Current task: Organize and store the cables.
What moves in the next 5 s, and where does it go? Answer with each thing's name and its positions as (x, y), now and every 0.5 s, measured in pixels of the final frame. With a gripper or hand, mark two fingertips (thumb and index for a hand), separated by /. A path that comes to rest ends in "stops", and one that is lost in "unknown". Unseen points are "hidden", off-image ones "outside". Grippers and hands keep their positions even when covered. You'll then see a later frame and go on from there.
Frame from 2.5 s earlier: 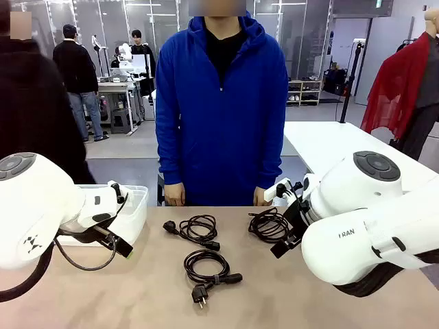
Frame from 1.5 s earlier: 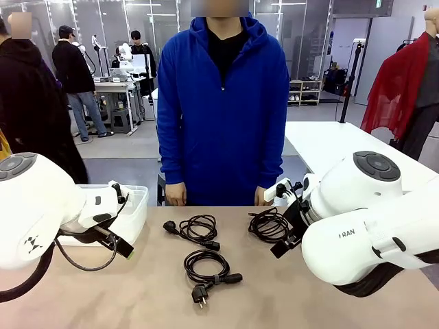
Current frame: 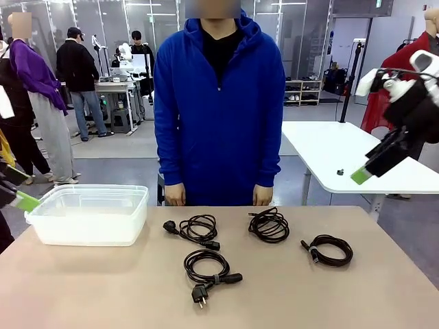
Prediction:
black coiled power cable: (194, 231) (194, 231) (194, 231) (194, 231) (194, 231) (194, 231) (194, 231) (202, 221) (210, 211) (248, 175) (290, 133)
hand on the left: (184, 203)/(180, 207) (182, 204)/(178, 208) (182, 204)/(179, 208) (184, 204)/(180, 208) (184, 204)/(180, 208) (190, 202)/(187, 205) (196, 199)/(193, 203) (208, 198)/(204, 201) (220, 197)/(215, 199) (251, 163)/(247, 168) (281, 120)/(280, 130)
hand on the right: (254, 202)/(259, 206) (252, 204)/(257, 207) (253, 204)/(258, 207) (254, 204)/(259, 207) (254, 204)/(259, 207) (256, 203)/(260, 207) (258, 203)/(262, 206) (267, 199)/(269, 203) (276, 195)/(276, 200) (280, 180)/(276, 186) (279, 156)/(273, 163)
robot's left gripper: (34, 206)/(27, 181) (22, 193)/(13, 172) (23, 181)/(8, 163) (27, 179)/(8, 161) (31, 180)/(12, 163) (31, 180)/(12, 163) (31, 180)/(12, 163) (31, 180)/(12, 163) (56, 184)/(42, 160) (129, 207)/(122, 180) (143, 207)/(138, 180)
robot's right gripper: (371, 160)/(358, 179) (407, 166)/(392, 184) (417, 182)/(401, 201) outside outside stops

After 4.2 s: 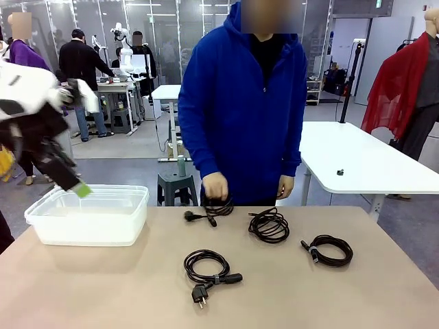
black coiled power cable: (213, 207) (271, 154) (282, 135) (268, 137) (273, 131) (285, 128) (289, 120) (285, 119) (281, 119) (278, 119) (276, 122)
hand on the left: (225, 197)/(219, 199) (268, 140)/(265, 148) (275, 124)/(274, 135) (262, 130)/(264, 142) (270, 123)/(274, 136) (284, 125)/(292, 138) (291, 119)/(298, 130) (286, 114)/(292, 125) (281, 108)/(286, 120) (278, 107)/(280, 118) (277, 113)/(277, 122)
hand on the right: (279, 194)/(279, 199) (280, 170)/(275, 177) (275, 145)/(274, 151) (268, 122)/(275, 127) (272, 114)/(278, 120) (276, 111)/(286, 112) (274, 102)/(292, 92) (275, 103)/(288, 99) (275, 104)/(285, 106) (276, 107)/(283, 113) (278, 111)/(284, 122)
robot's left gripper: (88, 193)/(77, 168) (142, 209)/(136, 181) (143, 207)/(138, 179) (144, 209)/(139, 181) (161, 226)/(156, 198) (176, 233)/(172, 205) (198, 230)/(194, 204) (210, 227)/(206, 204) (213, 232)/(210, 209) (212, 242)/(209, 219) (212, 254)/(210, 232)

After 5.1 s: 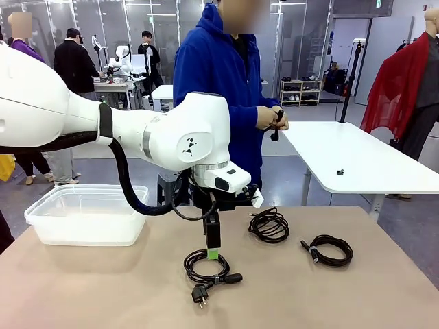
black power cable with gray strap: (209, 274) (209, 274) (209, 274) (209, 274) (209, 274) (209, 274) (209, 274) (211, 275) (213, 276) (207, 246) (203, 223)
black coiled power cable: (276, 122) (275, 121) (274, 120) (275, 124) (277, 127) (276, 126) (272, 121) (267, 124) (266, 130) (286, 128) (299, 129)
hand on the left: (276, 114)/(276, 123) (276, 119)/(273, 126) (276, 123)/(271, 130) (278, 129)/(274, 136) (280, 134)/(276, 142) (285, 128)/(280, 136) (283, 117)/(281, 124) (279, 114)/(280, 122) (284, 117)/(286, 124) (319, 148)/(321, 151) (340, 170)/(344, 171)
hand on the right: (278, 112)/(284, 123) (275, 113)/(281, 121) (273, 113)/(279, 119) (276, 118)/(286, 120) (278, 123)/(293, 121) (280, 120)/(294, 119) (279, 112)/(291, 114) (274, 112)/(283, 116) (268, 114)/(276, 119) (288, 118)/(290, 124) outside
robot's left gripper: (213, 255)/(210, 233) (214, 257)/(212, 235) (220, 275)/(216, 252) (221, 282)/(216, 259) (222, 287)/(217, 263) (223, 292)/(217, 268) (221, 290)/(219, 279) (219, 290)/(217, 279) (219, 287)/(218, 282) (216, 252)/(215, 247) (207, 232)/(207, 227)

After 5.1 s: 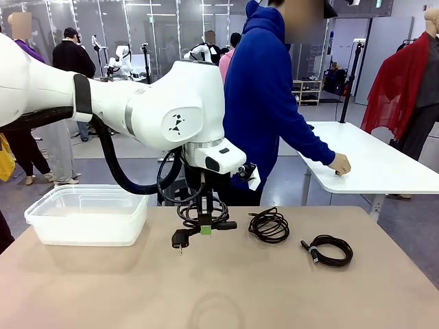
black power cable with gray strap: (202, 221) (200, 224) (182, 213) (141, 192) (97, 187) (88, 188) (78, 184) (69, 181) (69, 186) (74, 198) (78, 206)
black coiled power cable: (300, 130) (301, 130) (302, 127) (304, 131) (297, 132) (287, 132) (282, 135) (279, 139) (279, 144) (281, 142) (281, 141)
small gray cable tie: (339, 173) (338, 173) hidden hidden hidden (284, 123) (282, 127) (280, 133) (282, 134) (285, 133) (287, 131)
hand on the left: (340, 172)/(346, 173) (338, 171)/(343, 172) (331, 163)/(336, 163) (317, 136)/(319, 139) (300, 122)/(301, 127) (286, 123)/(286, 131) (281, 128)/(280, 135) (278, 132)/(278, 138) (279, 130)/(281, 136) (284, 128)/(282, 135) (287, 125)/(285, 132)
hand on the right: outside (303, 123)/(303, 128) (302, 121)/(304, 126) (301, 120)/(306, 126) (296, 120)/(302, 126) (282, 119)/(289, 124) (277, 123)/(285, 127) (276, 127)/(284, 131) (279, 127)/(285, 133) (283, 126)/(288, 132) (285, 125)/(290, 132)
robot's left gripper: (207, 231)/(207, 226) (207, 233)/(207, 228) (184, 230)/(186, 226) (141, 200)/(144, 196) (91, 194)/(94, 191) (85, 197)/(89, 193) (84, 192)/(88, 188) (63, 190)/(67, 187) (64, 194)/(68, 191) (71, 206)/(74, 203) (73, 213)/(78, 209)

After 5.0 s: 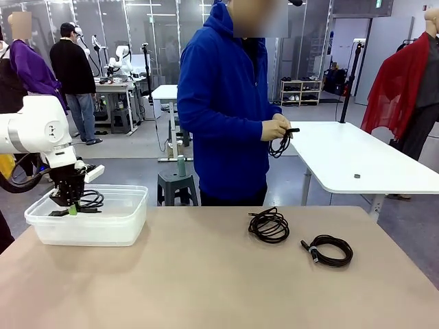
black power cable with gray strap: (78, 206) (86, 219) stops
black coiled power cable: (281, 141) (283, 139) (281, 139) (284, 137) (284, 136) (281, 134) (280, 135) (284, 136) (281, 134) (279, 133) (278, 131)
hand on the left: (287, 125)/(285, 132) (283, 125)/(284, 133) (283, 120)/(284, 128) (283, 125)/(285, 132) (287, 130)/(285, 136) (284, 130)/(283, 137) (281, 128)/(281, 135) (284, 124)/(285, 130) (287, 118)/(290, 126) (288, 113)/(292, 123) (287, 113)/(290, 121)
hand on the right: (285, 125)/(290, 132) (285, 125)/(291, 130) (284, 123)/(290, 128) (287, 124)/(293, 128) (285, 123)/(292, 126) (282, 121)/(293, 128) (281, 121)/(290, 127) (283, 121)/(292, 125) (284, 116)/(292, 121) (284, 112)/(292, 119) (285, 112)/(292, 119)
robot's left gripper: (73, 213)/(78, 209) (67, 214)/(78, 205) (58, 209)/(75, 195) (56, 203)/(72, 188) (56, 202)/(72, 188) (56, 203)/(72, 188) (56, 203)/(72, 188) (56, 202)/(72, 187) (50, 203)/(67, 187) (58, 198)/(70, 181) (34, 188)/(46, 170)

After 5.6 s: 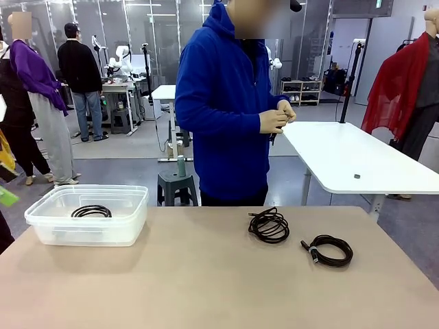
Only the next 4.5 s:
small gray cable tie: (287, 115) (287, 113) (286, 113) (285, 116) (284, 120) (285, 124) (289, 126) (289, 128) hidden hidden
hand on the left: (285, 112)/(287, 119) (284, 111)/(287, 117) (284, 111)/(286, 118) (285, 117)/(285, 124) (284, 122)/(285, 131) (285, 126)/(286, 136) (288, 123)/(289, 133) (291, 124)/(293, 136) (294, 124)/(295, 135) (296, 125)/(297, 134)
hand on the right: (287, 113)/(292, 119) (286, 111)/(290, 115) (285, 110)/(288, 114) (283, 112)/(287, 117) (283, 117)/(287, 124) (284, 121)/(287, 129) (288, 122)/(292, 130) (290, 123)/(295, 131) stops
robot's left gripper: (16, 200)/(19, 177) outside outside stops

